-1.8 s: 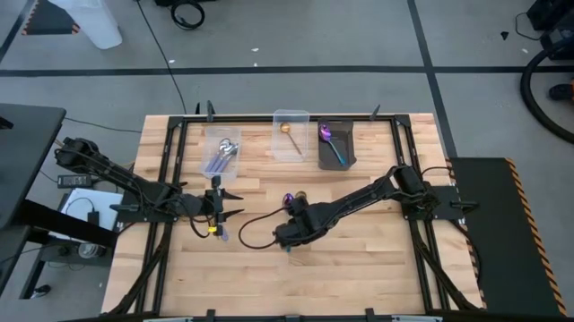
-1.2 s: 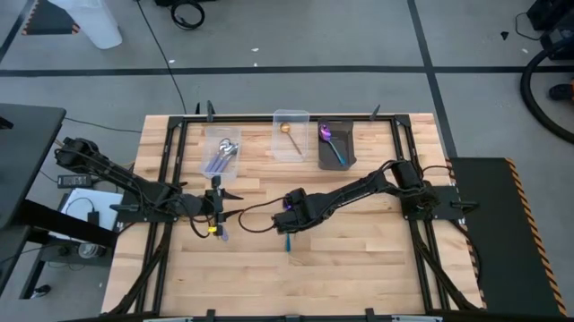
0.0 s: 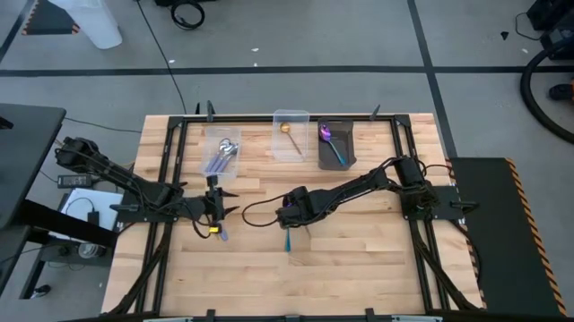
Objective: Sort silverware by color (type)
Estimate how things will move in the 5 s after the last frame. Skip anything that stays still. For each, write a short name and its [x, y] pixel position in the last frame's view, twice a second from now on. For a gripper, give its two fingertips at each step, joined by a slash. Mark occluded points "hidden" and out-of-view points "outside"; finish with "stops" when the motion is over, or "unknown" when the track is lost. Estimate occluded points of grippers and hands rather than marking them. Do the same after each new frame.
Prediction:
gold spoon: [304, 215] [307, 217] [309, 214] hidden hidden hidden [295, 143] [291, 122] [291, 116] [290, 116] [294, 121]
robot's left gripper: [239, 196]/[239, 206] [238, 199]/[238, 208] [237, 199]/[238, 208] [237, 199]/[238, 208] [241, 187]/[242, 196] [241, 182]/[243, 191] [238, 177]/[241, 186] [236, 174]/[240, 182] stops
robot's right gripper: [303, 218]/[304, 218] [307, 218]/[308, 218] [309, 212]/[309, 212] [309, 200]/[309, 200] [309, 179]/[309, 179] [303, 162]/[303, 162] [293, 142]/[293, 142] [288, 120]/[289, 120] [287, 114]/[287, 113] [284, 114]/[284, 114] [288, 120]/[289, 120]

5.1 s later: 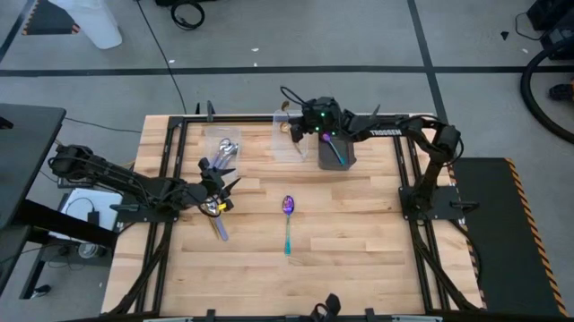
gold spoon: [295, 122] [292, 131] [292, 138] [289, 140] stops
robot's left gripper: [235, 170]/[240, 178] [236, 170]/[240, 178] [236, 171]/[241, 179] [236, 171]/[241, 179] [237, 172]/[241, 180] [236, 172]/[241, 180] [239, 177]/[243, 185] [234, 188]/[237, 195] [231, 200]/[235, 206] [233, 203]/[239, 208] [215, 217]/[223, 219]
robot's right gripper: [289, 121]/[289, 121] [286, 132]/[287, 132] [291, 136]/[291, 135] [290, 136]/[292, 135] [290, 135]/[293, 134] [291, 130]/[293, 129] [296, 125]/[298, 124] [289, 155]/[291, 152] [284, 188]/[286, 185] [283, 205]/[284, 201] [288, 215]/[289, 211]

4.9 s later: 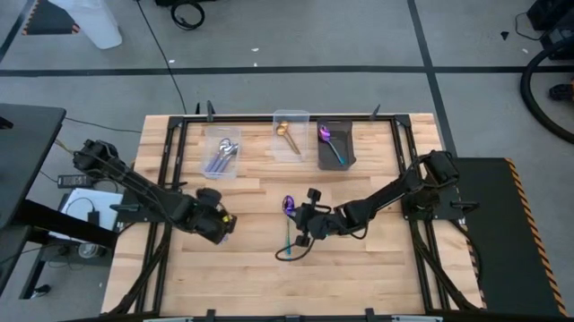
silver spoon with lavender handle: [219, 222] hidden hidden hidden hidden [216, 216] [220, 202] [222, 176] [221, 157] [221, 153] [221, 157]
robot's left gripper: [219, 212]/[226, 215] [212, 221]/[220, 223] [213, 216]/[222, 218] [215, 218]/[223, 220] [216, 220]/[222, 222] [225, 221]/[227, 221] [227, 200]/[229, 200] [225, 175]/[226, 176] [220, 147]/[222, 148] [223, 142]/[225, 143] [219, 155]/[220, 156]

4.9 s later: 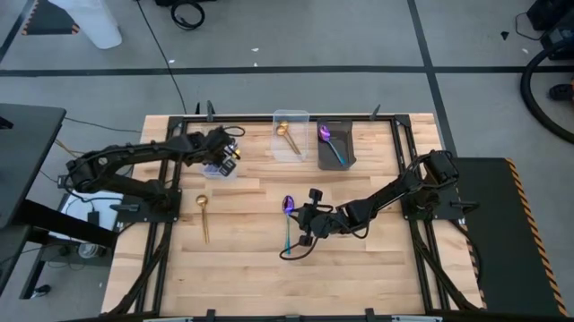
robot's left gripper: [220, 154]/[222, 155] [216, 156]/[220, 159] [223, 156]/[228, 160] [213, 203]/[220, 206] [205, 221]/[212, 223] [207, 224]/[214, 226] [205, 224]/[212, 227] [201, 225]/[208, 227] [200, 225]/[207, 228] [199, 225]/[205, 227] [204, 228]/[210, 230]

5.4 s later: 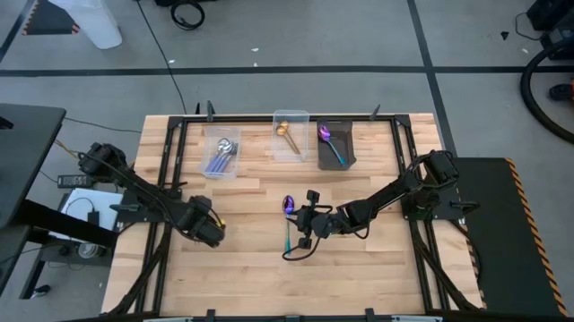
gold spoon: hidden hidden hidden hidden [210, 213] [224, 205] [237, 196] [250, 184] [260, 165] [268, 148] [274, 137]
robot's left gripper: [199, 224]/[205, 226] [198, 225]/[204, 228] [205, 227]/[210, 229] [203, 229]/[204, 230] [202, 227]/[202, 227] [215, 219]/[215, 219] [236, 205]/[236, 205] [247, 197]/[248, 197] [258, 180]/[258, 180] [267, 152]/[267, 152] [274, 143]/[275, 143]
robot's right gripper: [287, 218]/[287, 214] [287, 218]/[287, 214] [287, 219]/[287, 215] [286, 219]/[287, 215] [286, 219]/[287, 215] [286, 219]/[287, 215] [286, 219]/[287, 215] [286, 219]/[287, 215] [288, 214]/[289, 210] [287, 220]/[288, 216] [299, 204]/[301, 201]

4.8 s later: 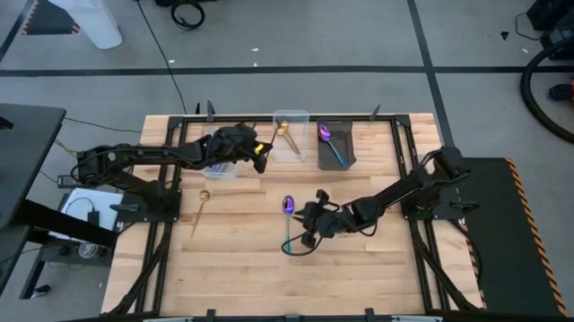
gold spoon: [272, 139] [277, 135] [283, 131] [288, 127] [288, 125] [287, 128] [286, 131] [286, 129] [286, 126] stops
robot's left gripper: [271, 146]/[271, 147] [278, 144]/[278, 144] [282, 139]/[282, 140] [289, 134]/[289, 135] [291, 133]/[291, 133] [293, 137]/[293, 138] [293, 137]/[294, 139] [287, 136]/[290, 143] [274, 142]/[279, 149] [269, 155]/[273, 162] [254, 154]/[259, 161]
robot's right gripper: [293, 218]/[294, 215] [308, 180]/[310, 176] [298, 155]/[305, 145] [291, 143]/[298, 132] [290, 140]/[295, 130] [288, 139]/[290, 135] [289, 138]/[289, 137] [290, 139]/[291, 137] [293, 135]/[294, 134] stops

